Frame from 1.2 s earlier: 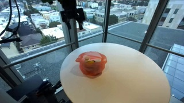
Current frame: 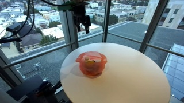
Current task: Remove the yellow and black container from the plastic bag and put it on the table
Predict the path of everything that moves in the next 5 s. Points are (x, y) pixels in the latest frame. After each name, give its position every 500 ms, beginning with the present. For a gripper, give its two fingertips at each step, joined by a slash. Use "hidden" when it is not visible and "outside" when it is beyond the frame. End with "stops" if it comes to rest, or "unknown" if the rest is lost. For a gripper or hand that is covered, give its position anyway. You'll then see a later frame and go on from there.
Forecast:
gripper: (87, 34)/(80, 32) (91, 43)/(86, 40) (92, 45)/(87, 42) (93, 52)/(89, 47) (94, 59)/(90, 54) (92, 65)/(89, 59) (92, 65)/(89, 59) (93, 62)/(90, 56) (92, 62)/(90, 56) (92, 63)/(90, 57) (92, 65)/(91, 59)

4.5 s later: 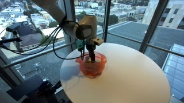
yellow and black container: (90, 64) (90, 64) (91, 64) (91, 60) (94, 56) (101, 56) (107, 68) (106, 78) (106, 82) (106, 84) (106, 84)
gripper: (92, 63)/(91, 57) (92, 65)/(91, 59) (93, 66)/(92, 62) (92, 62)/(91, 59) (94, 56)/(93, 53) (104, 57)/(103, 53) (109, 71)/(108, 66) (108, 81)/(107, 76) (108, 85)/(107, 79) (110, 80)/(107, 72) (105, 66)/(101, 59)

